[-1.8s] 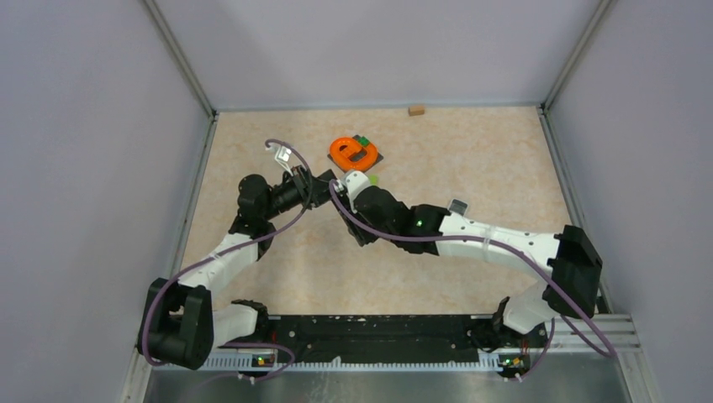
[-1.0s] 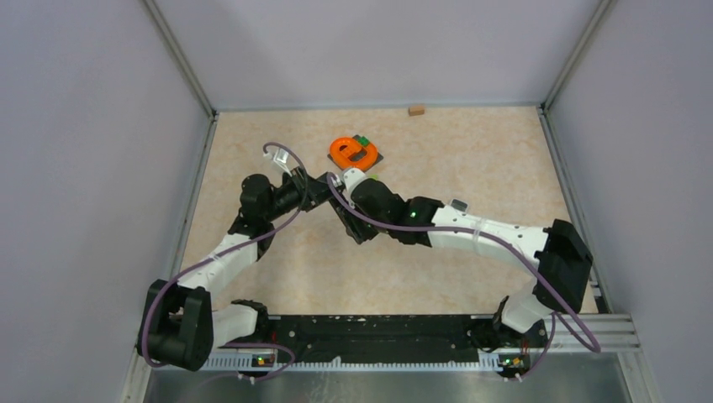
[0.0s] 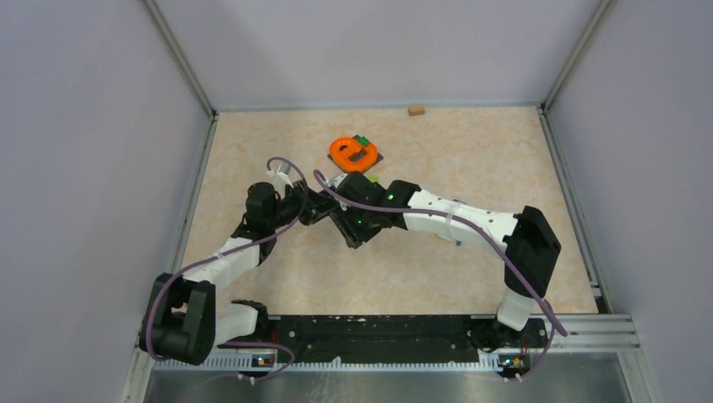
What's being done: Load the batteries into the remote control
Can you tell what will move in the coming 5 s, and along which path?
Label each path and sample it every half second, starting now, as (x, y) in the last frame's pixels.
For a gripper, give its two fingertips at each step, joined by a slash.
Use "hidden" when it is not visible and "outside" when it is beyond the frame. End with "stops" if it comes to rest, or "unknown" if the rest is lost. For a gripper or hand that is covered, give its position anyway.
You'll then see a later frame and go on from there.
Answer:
black battery cover: hidden hidden hidden hidden (385, 244) (385, 244) (385, 244) (385, 244) (383, 245) (378, 229) (371, 219)
robot's left gripper: (340, 205)/(342, 203) (342, 208)/(343, 205) (341, 209)/(343, 206) (342, 210)/(343, 207) (340, 212)/(342, 208) (329, 213)/(331, 211) (323, 210)/(325, 208) (322, 214)/(324, 212) (324, 214)/(326, 211) (328, 216)/(330, 214) (338, 218)/(340, 215)
robot's right gripper: (350, 242)/(361, 234) (351, 244)/(363, 235) (352, 243)/(362, 236) (353, 242)/(364, 234) (353, 240)/(365, 233) (394, 230)/(406, 225) (392, 234)/(401, 233) (393, 242)/(401, 243) (394, 245)/(394, 245) (394, 228)/(394, 228) (378, 215)/(379, 215)

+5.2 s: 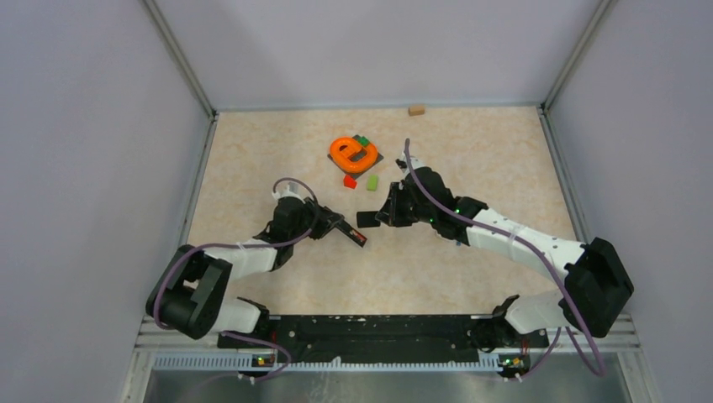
black battery cover: (369, 219) (371, 221) (372, 221) (369, 217) (369, 214) (369, 195) (369, 177) (372, 162) (375, 158) (378, 157) (389, 154)
robot's left gripper: (340, 219)/(342, 216) (325, 224)/(334, 212) (312, 239)/(328, 217) (341, 202)/(358, 199) (361, 212)/(364, 213) (363, 213)/(363, 213) (361, 175)/(361, 175) (369, 159)/(369, 159) (374, 159)/(375, 163) (347, 147)/(373, 174) (378, 170)/(383, 161)
robot's right gripper: (378, 216)/(378, 215) (379, 216)/(379, 216) (382, 218)/(382, 218) (380, 214)/(380, 214) (378, 215)/(378, 215) (374, 211)/(383, 212) (391, 171)/(404, 187) (380, 152)/(382, 168) (379, 153)/(379, 154) (383, 150)/(383, 151) (394, 148)/(394, 148)

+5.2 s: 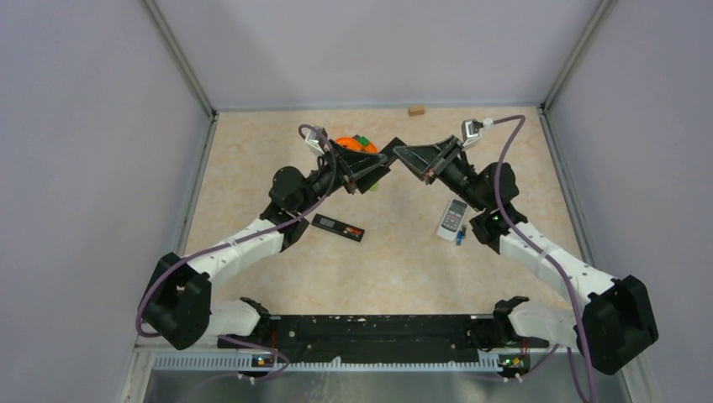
black battery cover: (391, 150) (391, 151) (380, 191) (379, 203) (377, 209) (369, 216) (361, 226) (357, 229) (353, 227) stops
robot's left gripper: (389, 166)/(386, 156) (386, 157)/(386, 157) (376, 194)/(376, 194) (372, 211)/(372, 211) (370, 211)/(370, 211) (328, 188)/(345, 183) (309, 219)/(329, 206) (309, 225)/(325, 213) (308, 230)/(322, 219) (303, 230)/(319, 217) (300, 226)/(316, 213)
robot's right gripper: (395, 148)/(394, 148) (394, 149)/(394, 150) (388, 185)/(401, 185) (386, 204)/(388, 202) (384, 208)/(385, 207) (379, 208)/(380, 209) (368, 226)/(370, 228) (358, 221)/(360, 222) (356, 223)/(358, 225) stops

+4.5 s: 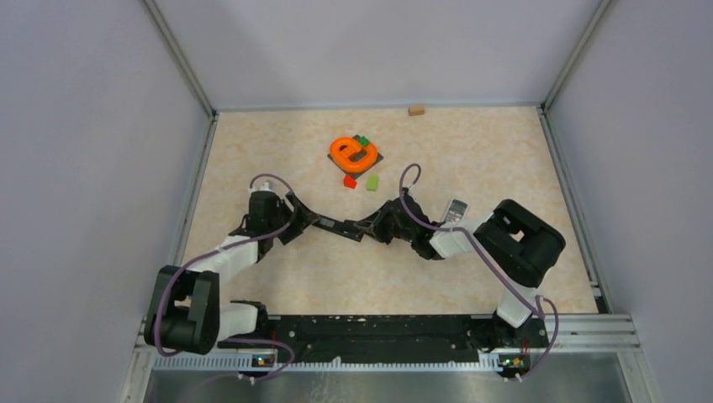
robot's right gripper: (356, 225)/(358, 227) (357, 227)/(359, 229) (356, 229)/(358, 231) (356, 230)/(358, 232) (355, 230)/(359, 234) (357, 231)/(364, 240) (356, 231)/(363, 237) stops

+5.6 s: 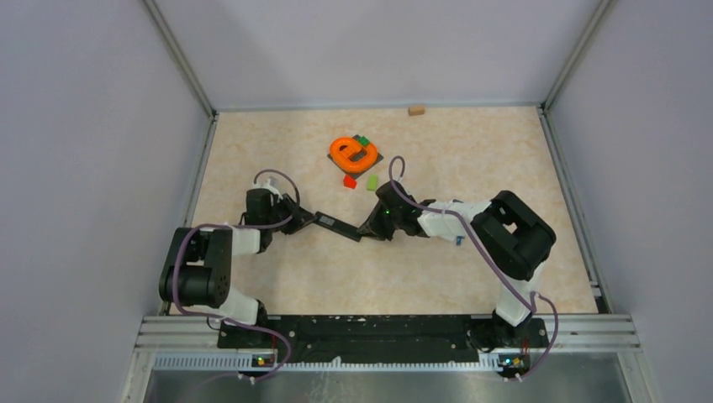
white remote control: (452, 219) (452, 219) (452, 219) (452, 219) (452, 217) (446, 213) (429, 215) (411, 225) (411, 225) (410, 225) (404, 221)
robot's left gripper: (314, 220)/(317, 218) (314, 219)/(316, 217) (304, 209)/(318, 198) (262, 194)/(287, 177) (267, 191)/(293, 176) (286, 191)/(310, 181) (308, 201)/(332, 192) (347, 209)/(373, 204) (394, 205)/(420, 212) (398, 212)/(423, 220) (405, 212)/(419, 216)
robot's right gripper: (359, 231)/(363, 234) (357, 230)/(360, 233) (361, 213)/(378, 221) (438, 192)/(466, 205) (448, 210)/(475, 222) (443, 207)/(459, 213) (411, 212)/(427, 216) (413, 201)/(438, 210) (456, 216)/(476, 228) (463, 222)/(482, 234) (457, 219)/(478, 232)

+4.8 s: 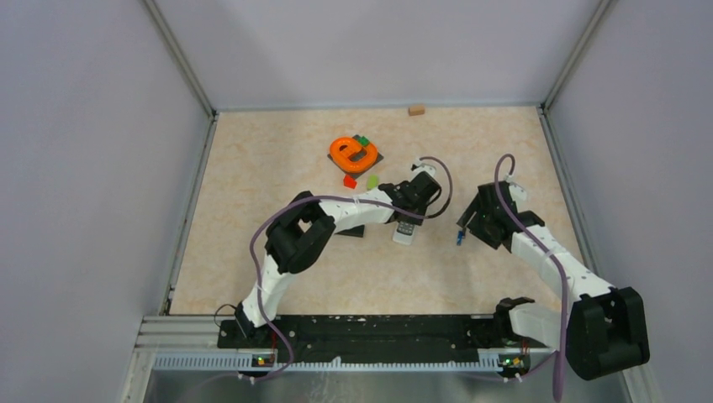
white remote control: (408, 225) (393, 196) (399, 172) (405, 163) (391, 163) (381, 167) (374, 164) (365, 150) (362, 143) (363, 147) (364, 150)
robot's left gripper: (406, 214)/(417, 218) (388, 188)/(400, 188) (408, 155)/(414, 152) (409, 155)/(412, 150) (387, 154)/(402, 151) (379, 166)/(387, 166) (385, 169)/(389, 169) (362, 140)/(364, 140) (363, 140)/(364, 138) (363, 143)/(364, 141) (365, 146)/(365, 143)
robot's right gripper: (463, 223)/(482, 236) (432, 204)/(454, 214) (403, 186)/(412, 188) (391, 177)/(395, 179) (373, 177)/(385, 173) (377, 193)/(392, 185) (371, 192)/(395, 181) (386, 166)/(399, 174) (379, 155)/(383, 160) (375, 156)/(376, 158) (377, 163)/(377, 164)

